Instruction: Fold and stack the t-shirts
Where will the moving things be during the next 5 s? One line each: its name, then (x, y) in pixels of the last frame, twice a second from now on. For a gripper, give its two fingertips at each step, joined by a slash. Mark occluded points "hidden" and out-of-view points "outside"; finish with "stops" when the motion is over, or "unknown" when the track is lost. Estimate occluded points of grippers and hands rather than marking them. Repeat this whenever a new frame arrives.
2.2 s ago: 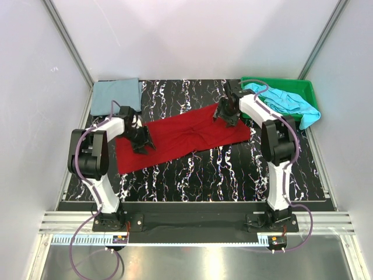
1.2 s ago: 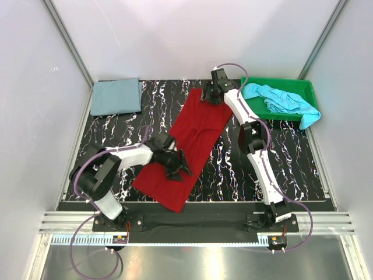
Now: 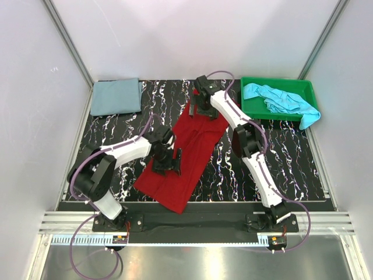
red t-shirt: (186, 149) (197, 150) (201, 148) (201, 148) (201, 148) (200, 147) (199, 145) (199, 145) (199, 145) (199, 146) (200, 149)
robot's left gripper: (165, 175)/(180, 175) (188, 181)/(201, 176) (192, 178)/(204, 172) (176, 167)/(188, 163) (161, 172)/(172, 167) (159, 180)/(170, 175) (160, 183)/(172, 178) (161, 188)/(169, 185) (165, 190)/(173, 186) (169, 191)/(175, 188) (173, 199)/(173, 199)
robot's right gripper: (194, 118)/(210, 120) (192, 113)/(208, 113) (193, 110)/(209, 108) (198, 102)/(216, 104) (194, 132)/(211, 132) (193, 131)/(208, 130) (195, 130)/(212, 128) (218, 179)/(231, 182) (220, 194)/(229, 198) (217, 196)/(225, 200) (224, 204)/(224, 204)

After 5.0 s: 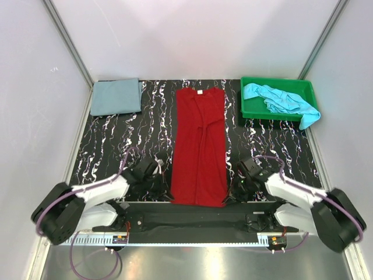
red t-shirt: (200, 149) (200, 149) (200, 130) (200, 127) (200, 125) (201, 125) (202, 124) (202, 129) (200, 141) (197, 147) (197, 147)
robot's left gripper: (173, 198)/(173, 198) (175, 199)/(175, 199) (181, 136)/(181, 136) (183, 128)/(183, 128) (181, 128)/(181, 128) (176, 119)/(182, 114) (183, 128)/(189, 126) (183, 151)/(188, 149) (176, 175)/(184, 174) (166, 147)/(177, 144) (170, 147)/(177, 145)
robot's right gripper: (223, 203)/(223, 203) (226, 202)/(226, 202) (223, 145)/(223, 145) (223, 127)/(223, 127) (221, 129)/(221, 129) (222, 118)/(225, 120) (225, 124)/(229, 126) (224, 151)/(224, 151) (227, 171)/(231, 173) (219, 143)/(228, 148) (220, 146)/(225, 148)

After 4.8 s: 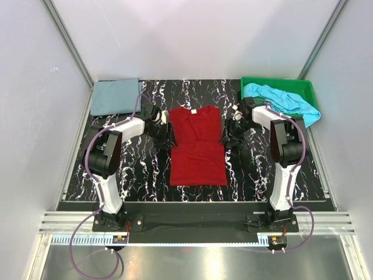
robot's left gripper: (169, 148)/(177, 146) (175, 145)/(175, 145) (171, 145)/(175, 144) (173, 140)/(179, 139) (176, 173)/(180, 172) (176, 179)/(182, 177) (176, 175)/(184, 174) (186, 151)/(192, 149) (172, 146)/(182, 143) (168, 181)/(174, 173) (173, 189)/(178, 180)
robot's right gripper: (219, 144)/(226, 147) (221, 144)/(221, 144) (222, 144)/(225, 145) (216, 147)/(223, 149) (217, 179)/(219, 180) (215, 176)/(219, 178) (213, 168)/(219, 171) (200, 147)/(204, 149) (213, 137)/(228, 142) (228, 174)/(236, 185) (228, 182)/(233, 195)

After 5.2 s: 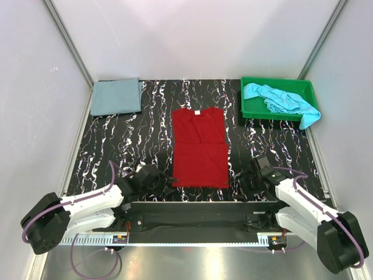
robot's left gripper: (173, 189)/(176, 180) (174, 188)/(176, 180) (174, 185)/(175, 182) (172, 182)/(172, 182) (171, 185)/(171, 185) (168, 189)/(168, 189) (174, 169)/(174, 169) (171, 138)/(171, 138) (173, 129)/(173, 129) (177, 126)/(177, 126) (170, 126)/(174, 122)
robot's right gripper: (227, 184)/(232, 196) (224, 181)/(229, 191) (223, 180)/(226, 187) (225, 183)/(225, 183) (222, 186)/(222, 186) (223, 196)/(223, 196) (222, 180)/(222, 180) (226, 151)/(226, 151) (225, 138)/(225, 138) (226, 134)/(226, 134) (224, 127)/(230, 132)

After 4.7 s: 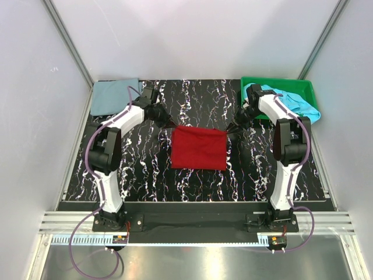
red t-shirt: (199, 148) (196, 146) (196, 146) (196, 146) (196, 146) (196, 146) (196, 146) (197, 146) (196, 146) (169, 128) (150, 106)
robot's left gripper: (176, 125)/(176, 125) (166, 123)/(173, 118) (167, 124)/(176, 120) (165, 133)/(175, 130) (159, 142)/(171, 138) (165, 133)/(177, 129) (167, 133)/(179, 131) (174, 134)/(178, 133) (174, 133)/(174, 133) (158, 109)/(158, 109) (145, 83)/(145, 83)
robot's right gripper: (225, 132)/(227, 134) (227, 126)/(235, 131) (224, 124)/(234, 129) (220, 130)/(227, 133) (221, 125)/(230, 128) (227, 133)/(239, 139) (226, 147)/(238, 153) (225, 151)/(237, 156) (225, 154)/(238, 160) (225, 154)/(237, 160) (223, 144)/(235, 151)

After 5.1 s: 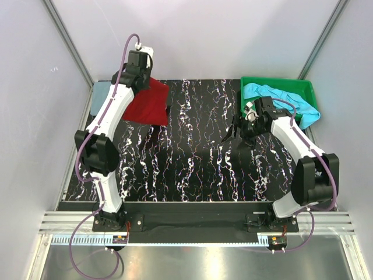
red t-shirt: (146, 101) (136, 91) (135, 90) (129, 88) (127, 89) (122, 90) (120, 92) (117, 96) stops
robot's left gripper: (142, 83)/(142, 83) (134, 73)/(134, 73) (125, 68)/(125, 68) (122, 69)/(122, 69) (113, 68)/(113, 68) (104, 69)/(104, 68) (103, 74)/(103, 74) (92, 78)/(106, 74) (99, 83)/(118, 78) (151, 165)/(164, 160) (164, 171)/(165, 167)
robot's right gripper: (223, 143)/(235, 150) (222, 141)/(234, 149) (221, 142)/(233, 150) (219, 141)/(232, 149) (215, 139)/(228, 147) (214, 139)/(226, 147) (213, 137)/(225, 145) (212, 137)/(225, 145) (216, 148)/(230, 157) (223, 176)/(234, 186) (225, 176)/(229, 184)

